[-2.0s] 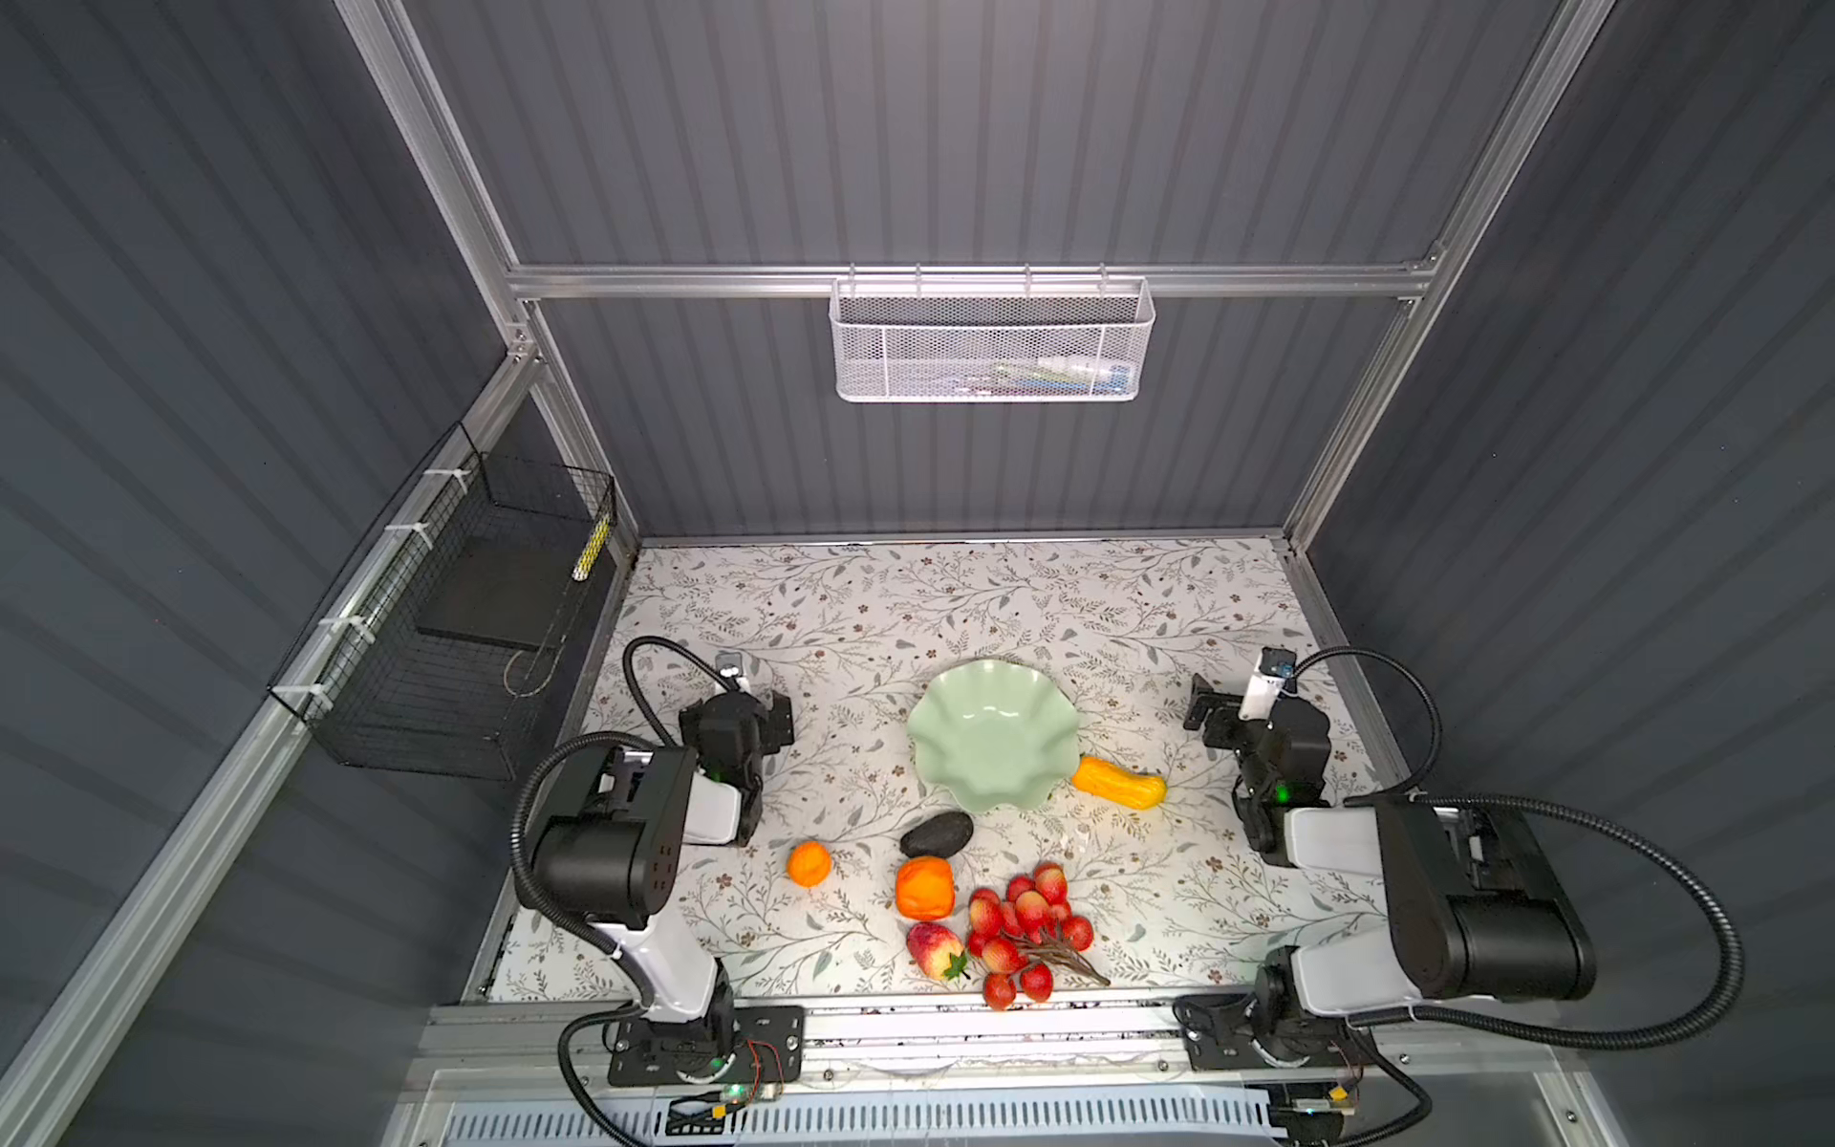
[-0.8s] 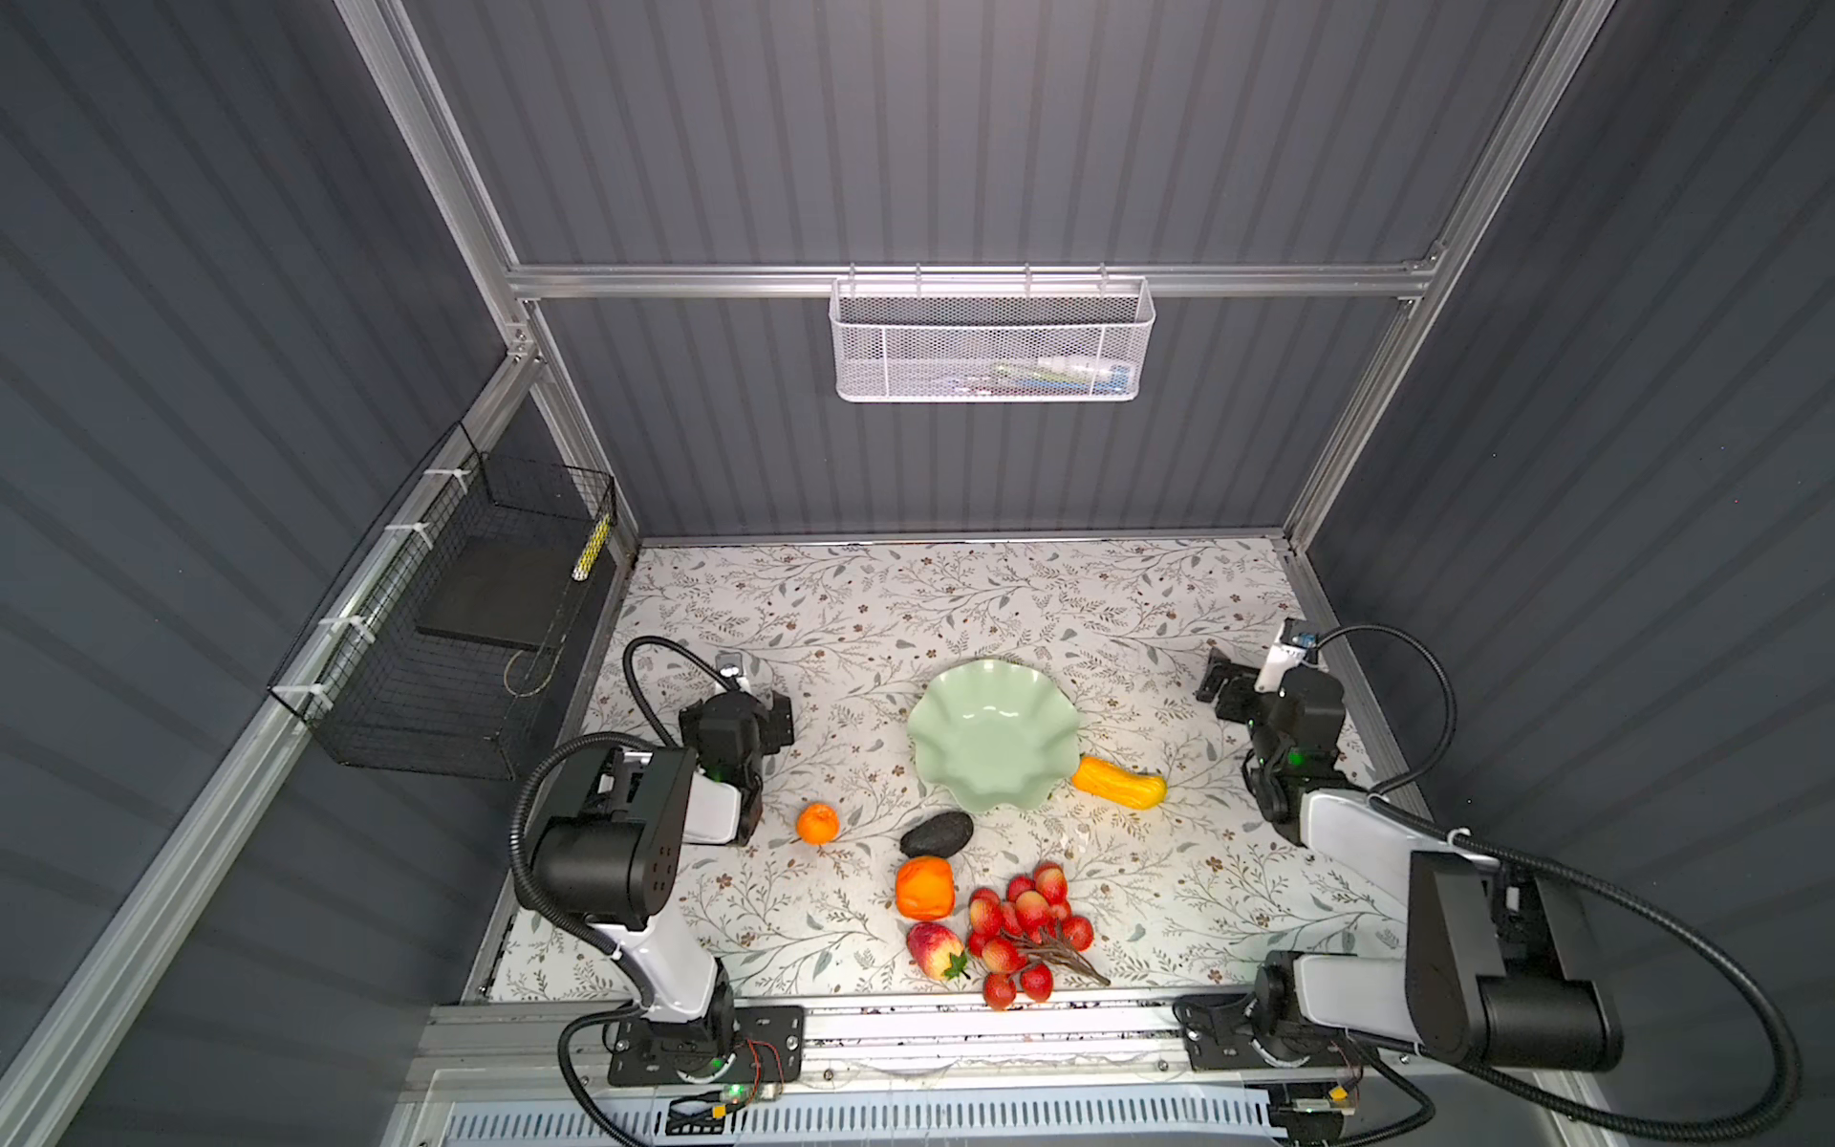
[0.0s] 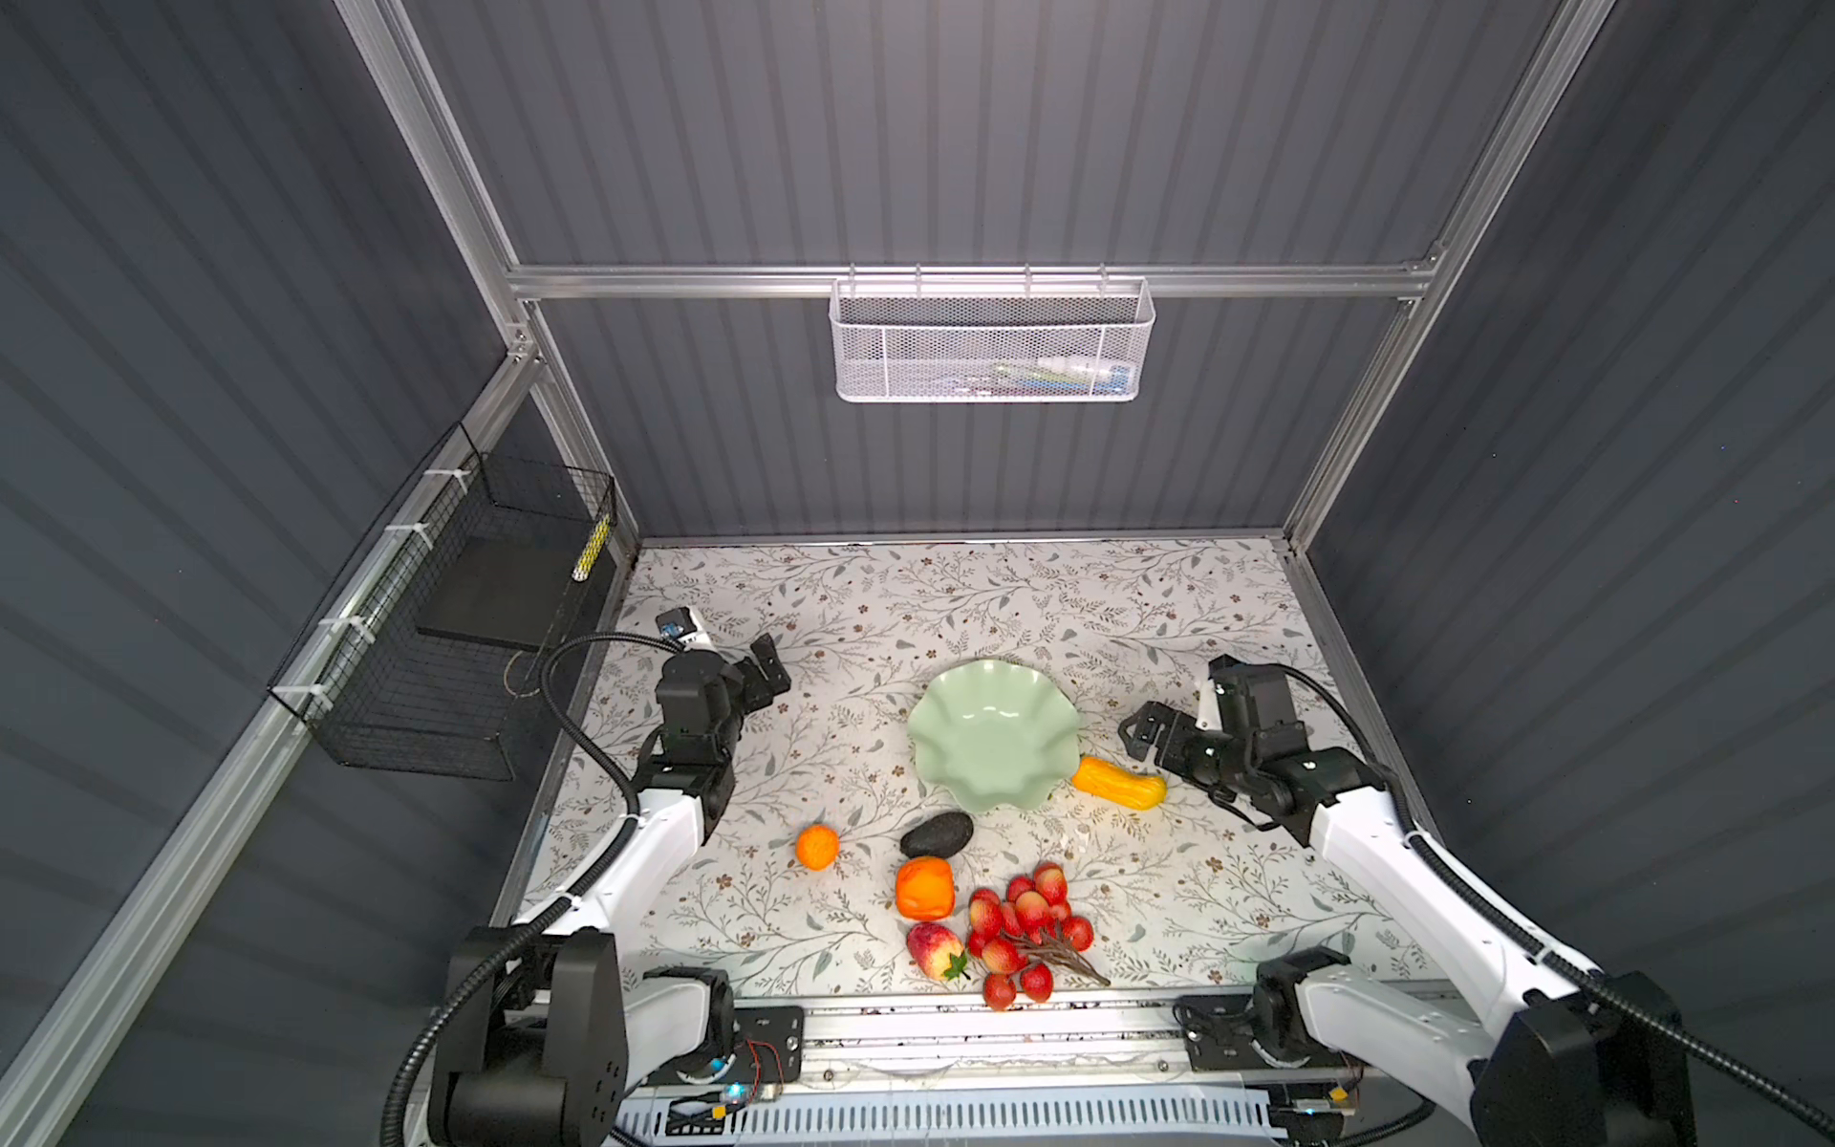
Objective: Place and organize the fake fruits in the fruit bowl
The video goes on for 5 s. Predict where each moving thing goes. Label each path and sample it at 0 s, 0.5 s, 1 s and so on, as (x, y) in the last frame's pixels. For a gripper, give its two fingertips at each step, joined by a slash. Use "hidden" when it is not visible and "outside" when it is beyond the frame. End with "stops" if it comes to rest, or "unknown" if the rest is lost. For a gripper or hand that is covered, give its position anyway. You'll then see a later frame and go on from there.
long yellow fruit: (1118, 783) (1118, 783) (1116, 783) (1115, 775) (1150, 702) (1024, 670) (999, 713) (997, 736) stops
robot's left gripper: (701, 665)/(768, 639) (698, 670)/(764, 643) (699, 673)/(766, 645) (696, 677)/(763, 649) (696, 683)/(763, 655) (691, 700)/(759, 670) (689, 726)/(755, 693) (712, 745)/(774, 714) (772, 772)/(830, 746) (786, 821)/(842, 798) (813, 842)/(853, 828)
robot's right gripper: (1123, 724)/(1180, 751) (1120, 740)/(1157, 796) (1109, 744)/(1134, 805) (1109, 755)/(1118, 782) (1151, 697)/(1165, 714) (1015, 652)/(1035, 652) (985, 709)/(1004, 706) (980, 726)/(1014, 721) (995, 640)/(1055, 635) (1024, 643)/(1084, 646) (1032, 648)/(1090, 654)

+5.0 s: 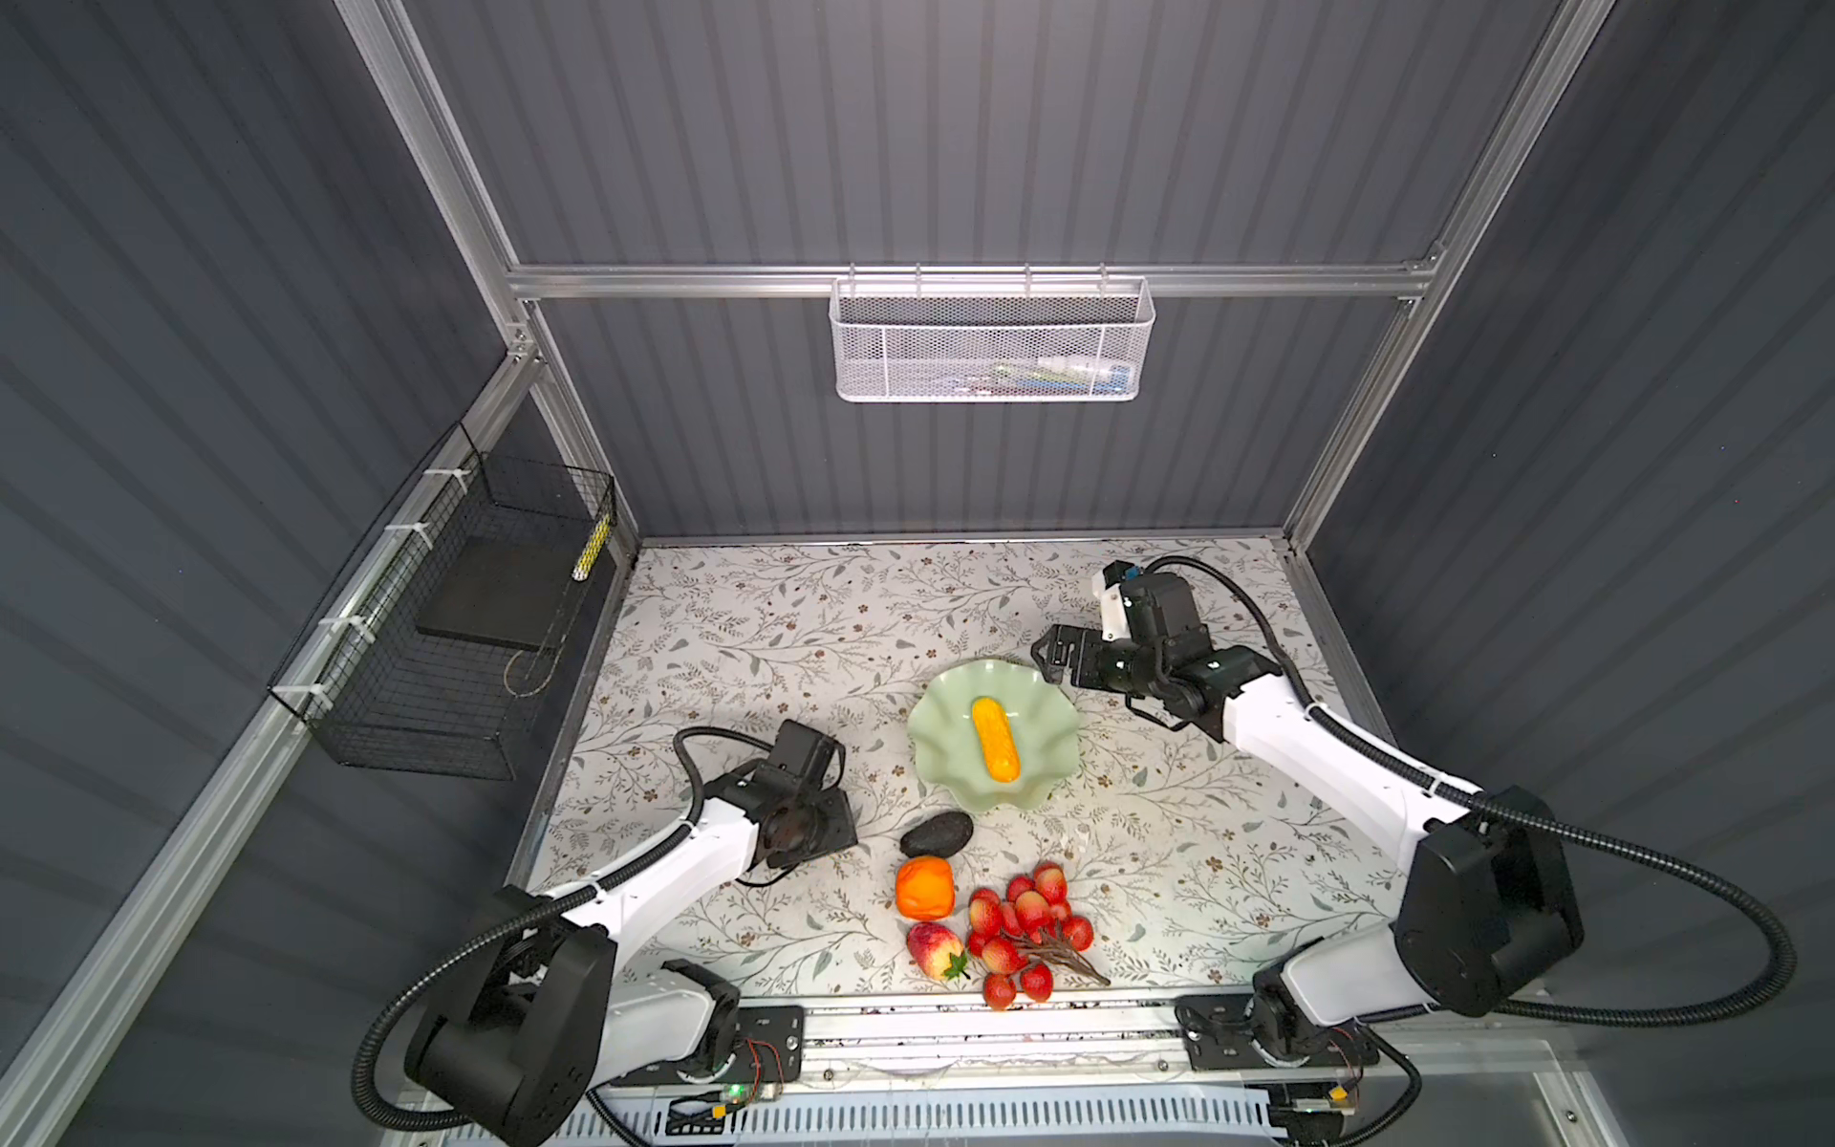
small orange: hidden (843, 766) hidden hidden (958, 734) (958, 731) (958, 731) (958, 731) hidden hidden hidden
large orange: (923, 886) (923, 886) (923, 886) (923, 886) (923, 886) (923, 887) (922, 889) (916, 886) (972, 771) hidden hidden
robot's left gripper: (815, 841)/(852, 828) (856, 755)/(880, 749) (956, 721)/(980, 723) (940, 737)/(983, 741) (905, 703)/(963, 702) (900, 848)/(964, 857) (905, 873)/(960, 881) (905, 872)/(948, 878) (907, 759)/(953, 772) (1008, 690)/(1043, 712) (1022, 708)/(1055, 735)
robot's right gripper: (1033, 648)/(1091, 655) (1048, 645)/(1104, 658) (1093, 646)/(1147, 665) (1103, 650)/(1156, 672) (1101, 649)/(1153, 671) (1099, 642)/(1149, 663) (1099, 643)/(1149, 666) (1100, 641)/(1149, 665) (1102, 640)/(1150, 665) (1128, 660)/(1172, 689) (1134, 662)/(1176, 693)

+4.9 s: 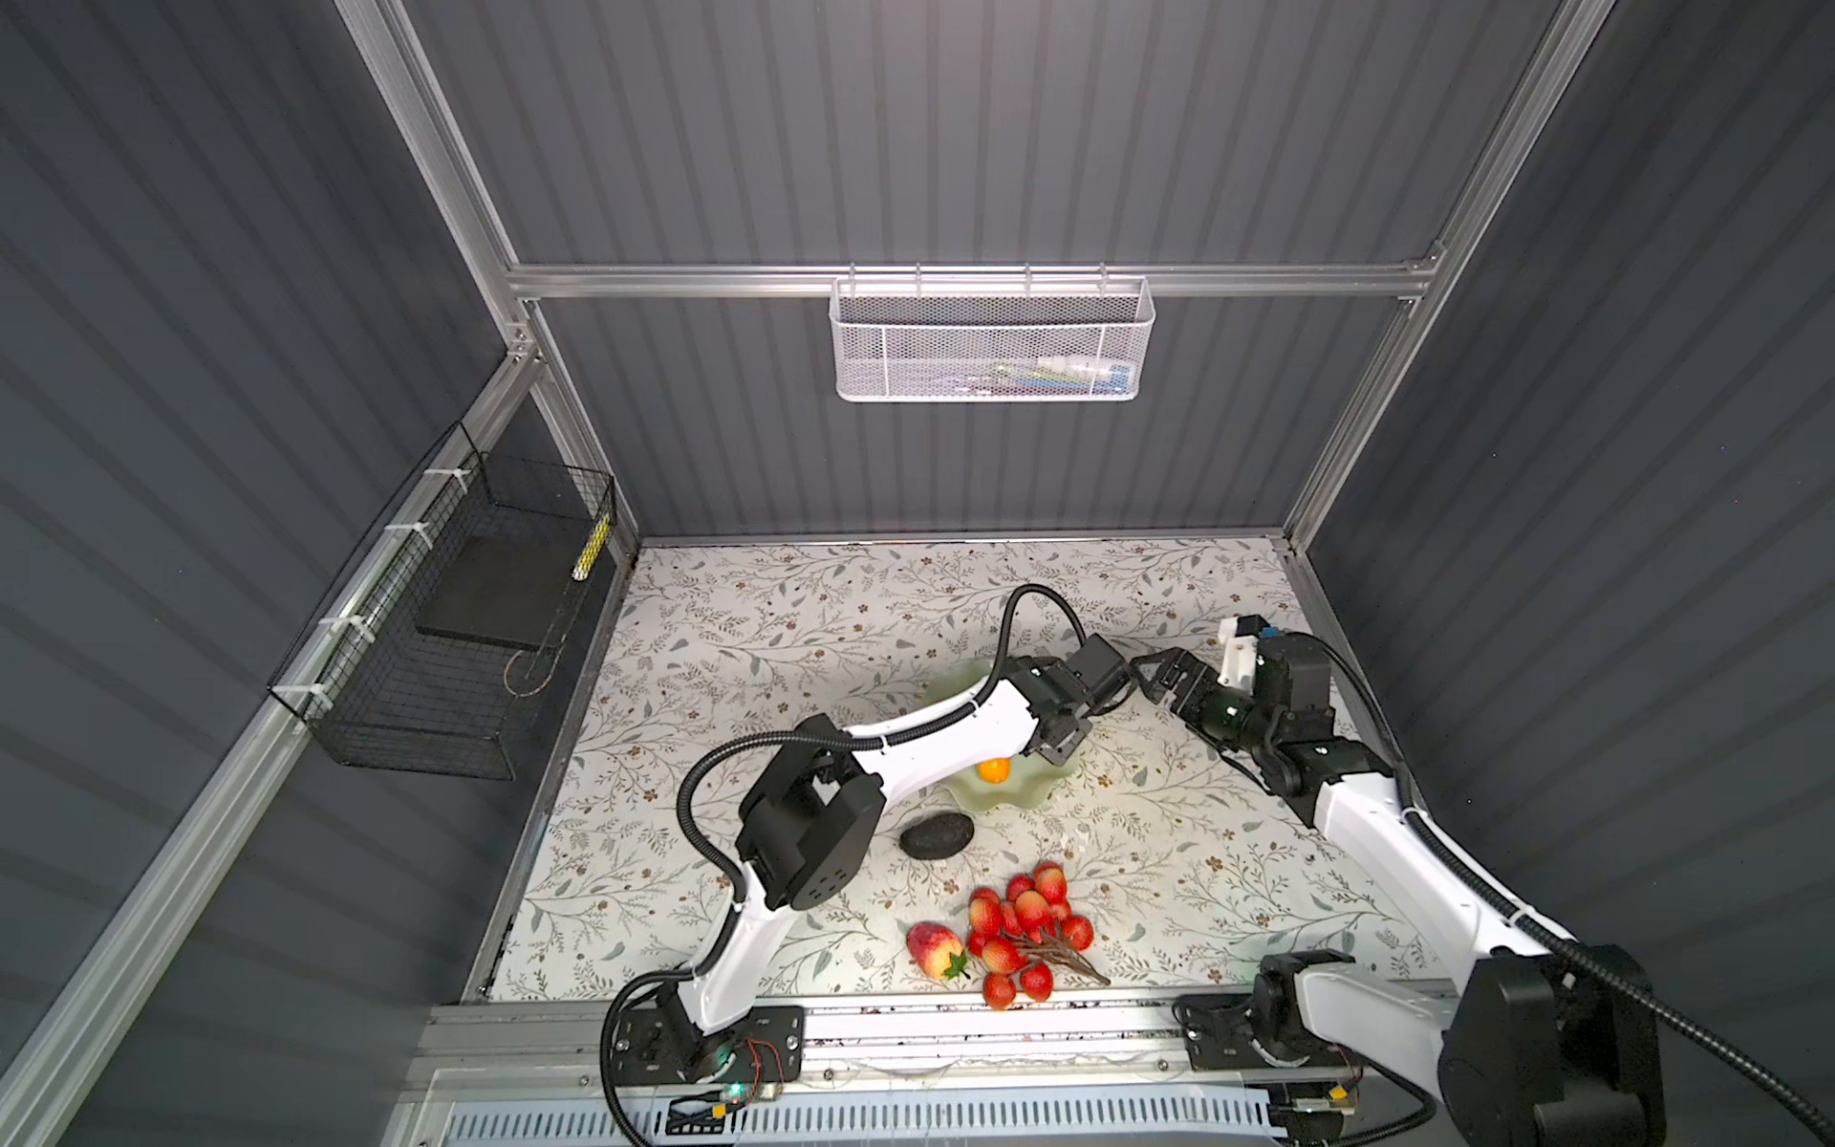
large red-yellow strawberry: (938, 949) (938, 949) (938, 949) (938, 949) hidden hidden hidden (913, 912) (912, 912) (912, 912) (931, 866)
robot's left gripper: (1024, 706)/(1054, 730) (1015, 680)/(1069, 714) (908, 759)/(970, 778) (890, 882)/(951, 906) (908, 925)/(970, 951) (920, 940)/(959, 955) (908, 871)/(944, 883) (899, 820)/(959, 843) (868, 876)/(934, 904) (887, 892)/(943, 917) (902, 879)/(938, 894)

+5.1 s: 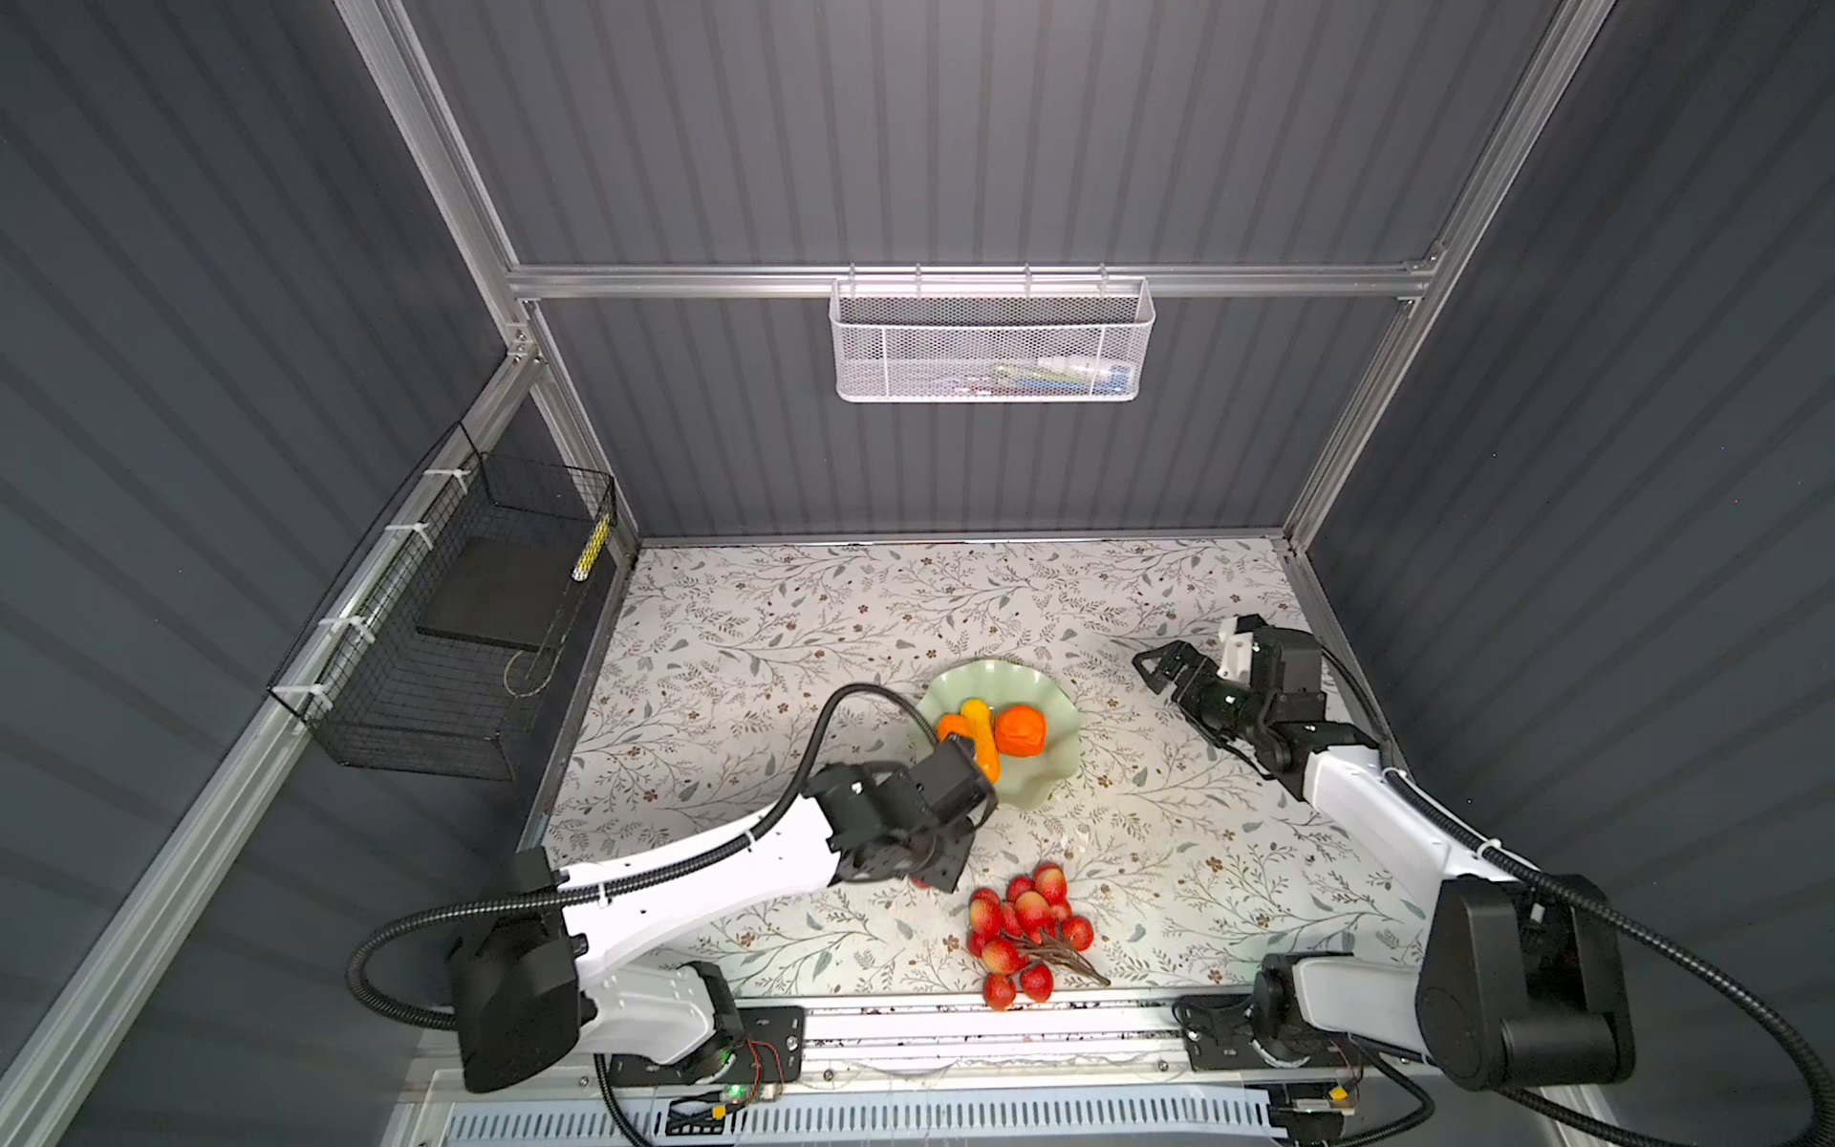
large red-yellow strawberry: (935, 857) (1012, 754) (1021, 774) stops
robot's left gripper: (925, 839)/(960, 856) (1014, 739)/(1042, 761) (1007, 745)/(1050, 782) (953, 655)/(1023, 690) (835, 652)/(914, 662) (807, 663)/(889, 668) (802, 670)/(884, 674) (793, 673)/(876, 677) (790, 675)/(873, 678) (779, 681)/(863, 683) (771, 684)/(855, 686)
robot's right gripper: (1139, 657)/(1178, 691) (1150, 651)/(1191, 684) (1151, 665)/(1194, 697) (1101, 767)/(1144, 779) (1093, 930)/(1129, 935) (1065, 958)/(1094, 963) (1056, 953)/(1068, 956) (1055, 944)/(1055, 944) (1038, 931)/(1066, 932) (1012, 919)/(1039, 912) (1026, 902)/(1026, 902)

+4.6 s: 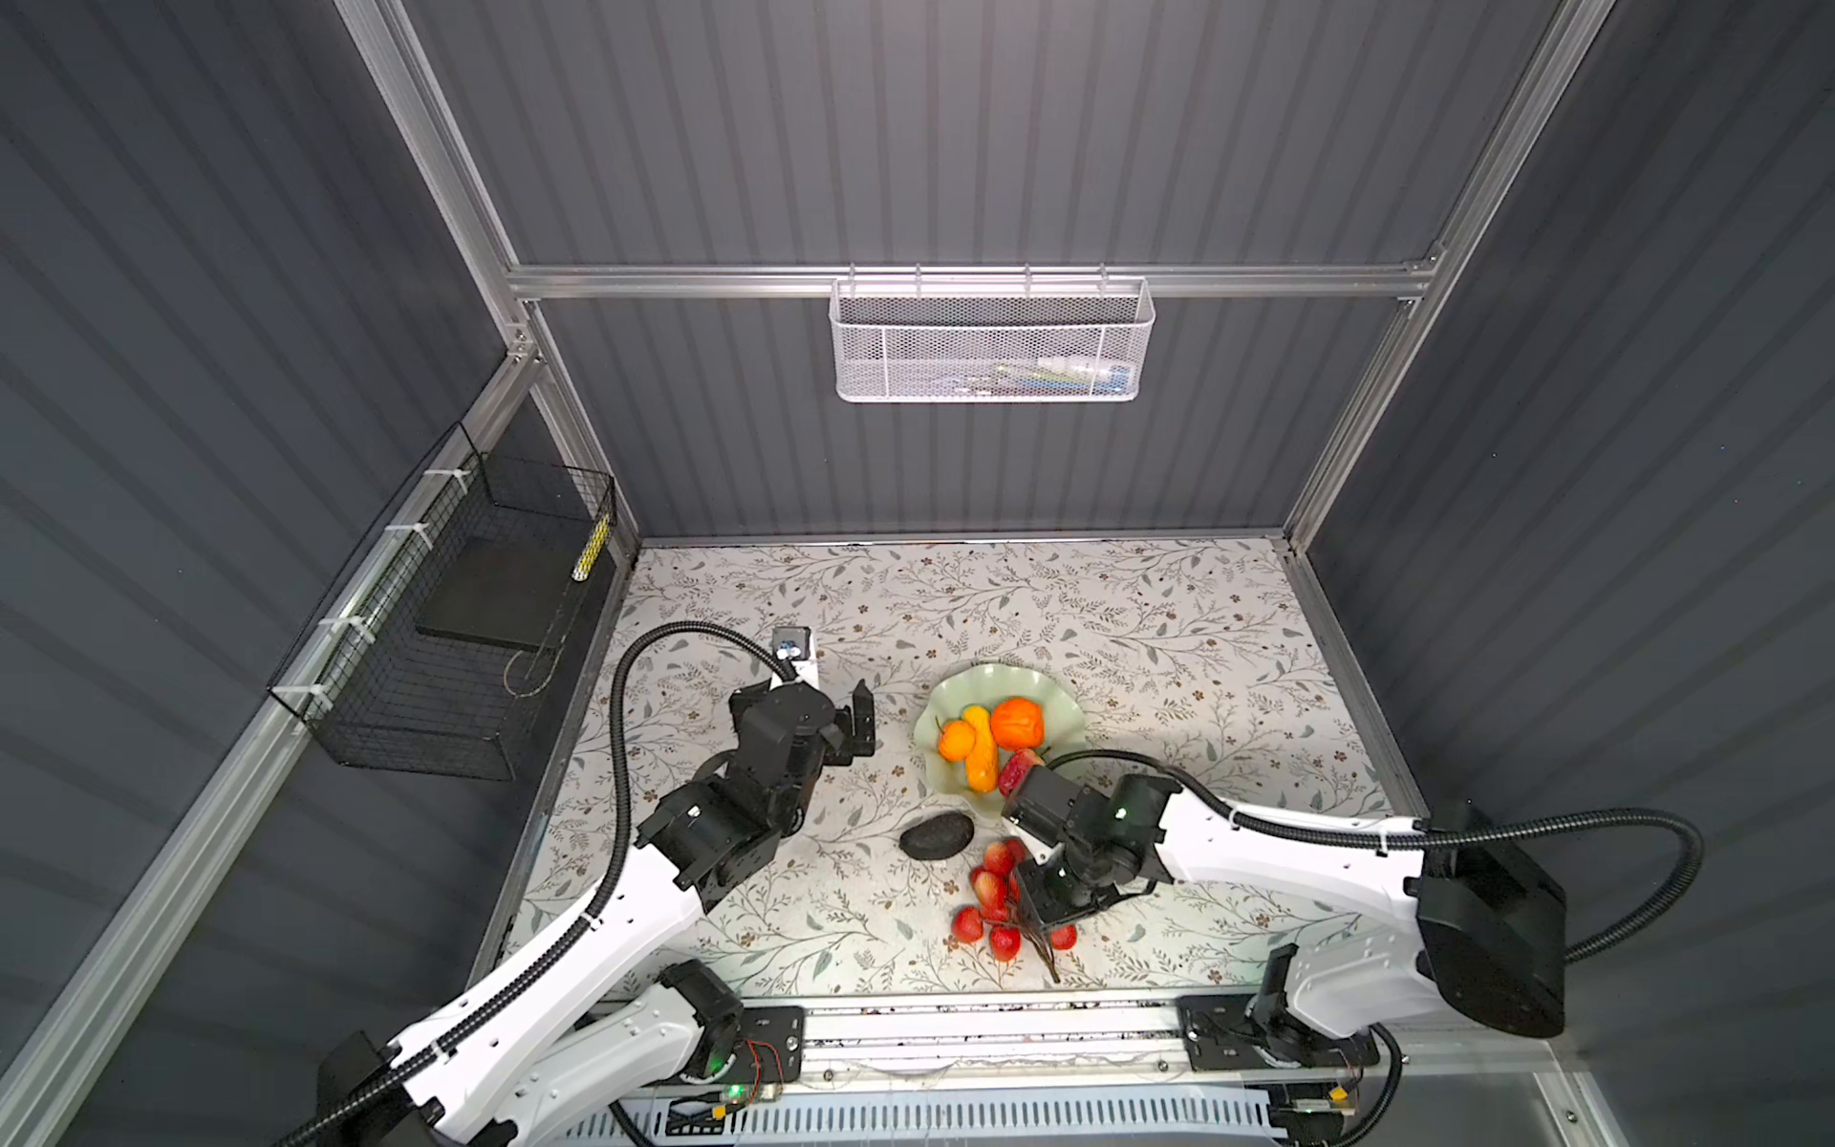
bunch of red lychees: (1012, 903) (1050, 903) (1073, 874) (1065, 786) (1002, 711) (977, 724) (977, 734) stops
robot's left gripper: (777, 683)/(861, 685) (770, 687)/(855, 688) (766, 699)/(850, 700) (758, 702)/(842, 701) (752, 709)/(837, 708) (780, 723)/(861, 730) (846, 766)/(909, 787) (884, 830)/(940, 860) (898, 819)/(953, 852) (923, 833)/(949, 850) (907, 813)/(935, 830)
robot's right gripper: (1013, 916)/(1032, 911) (1032, 893)/(1032, 893) (1087, 843)/(1088, 842) (1071, 730)/(1072, 730) (1000, 641)/(1001, 641) (980, 713)/(1008, 700) (984, 659)/(1045, 639) (1051, 657)/(1111, 650) (1068, 658)/(1126, 653) stops

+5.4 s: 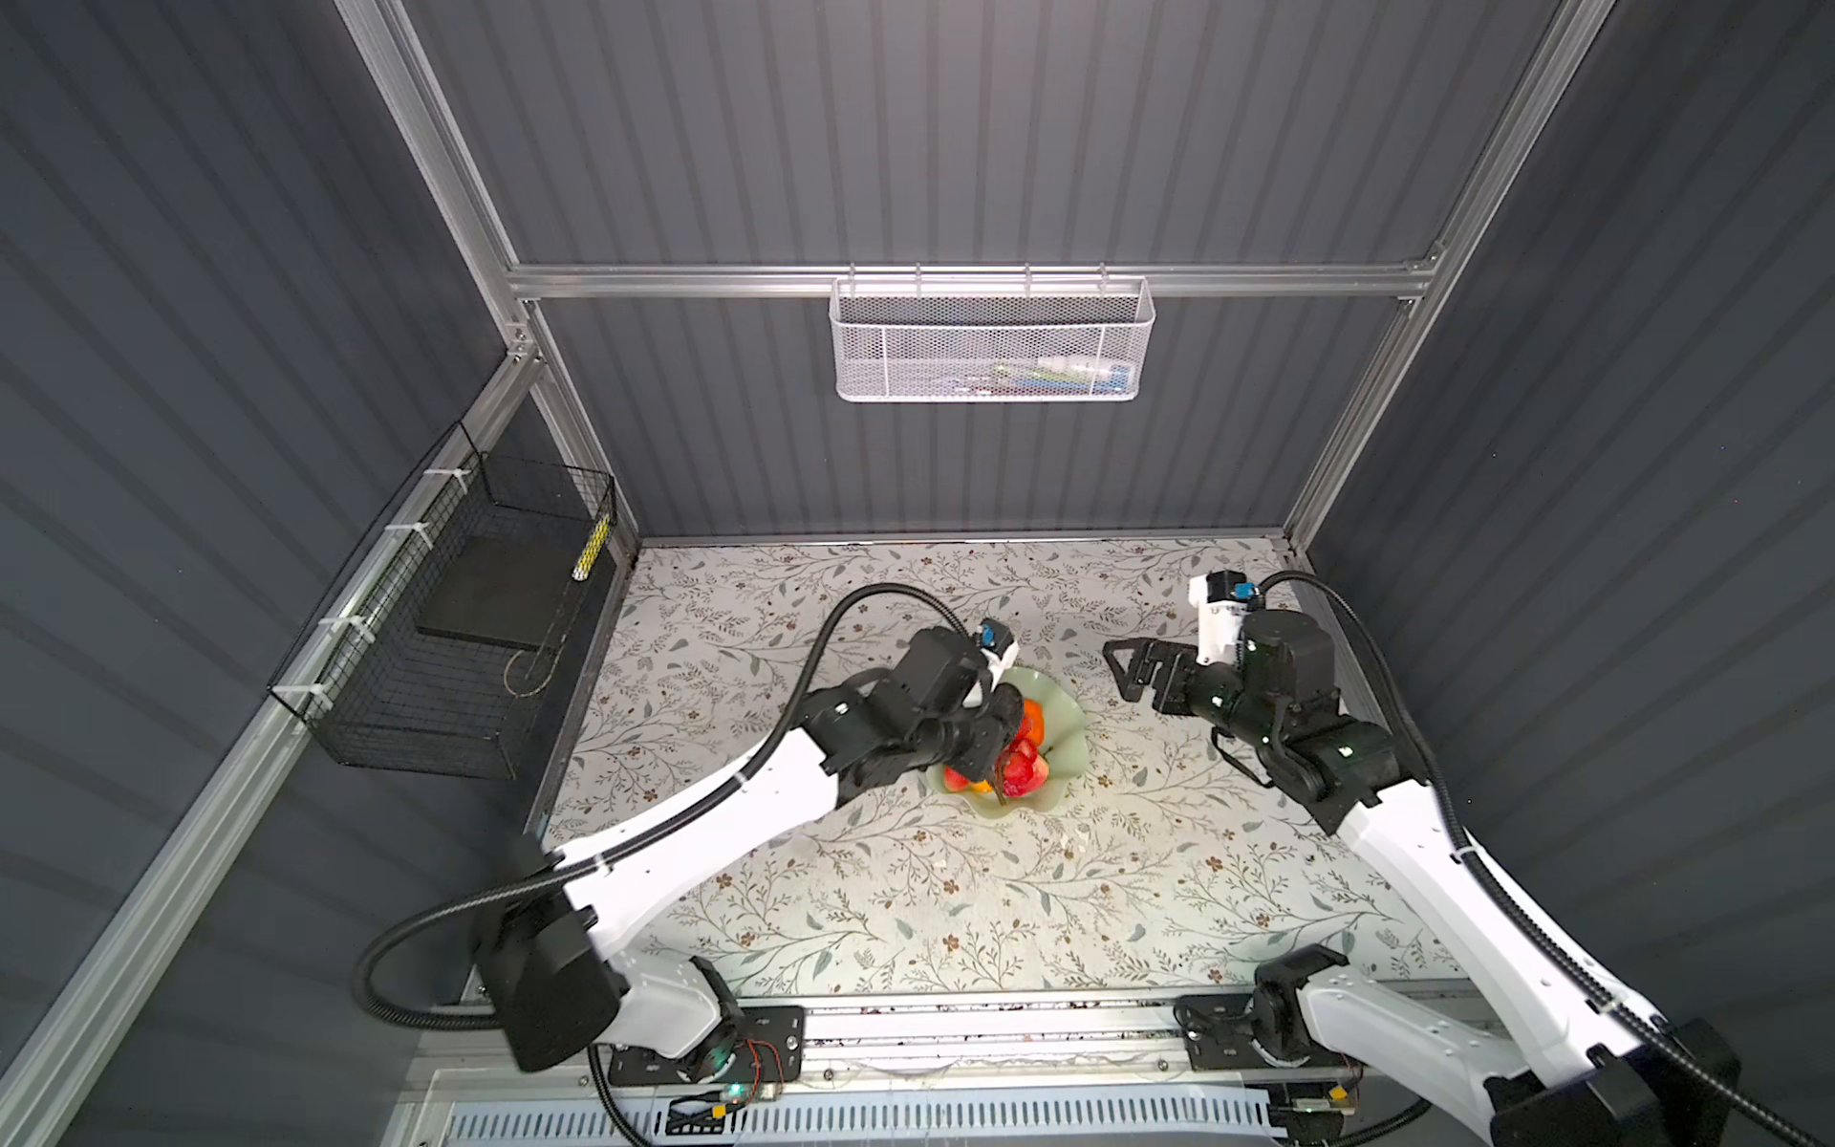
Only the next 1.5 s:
dark avocado: (995, 717) (1052, 734) stops
robot's left gripper: (983, 719)/(1012, 737) (1035, 736)/(1064, 747) (1034, 729)/(1083, 741) (977, 615)/(1055, 644)
robot's right gripper: (1105, 649)/(1164, 654) (1156, 686)/(1213, 708) (1161, 686)/(1213, 709) (1177, 677)/(1237, 696)

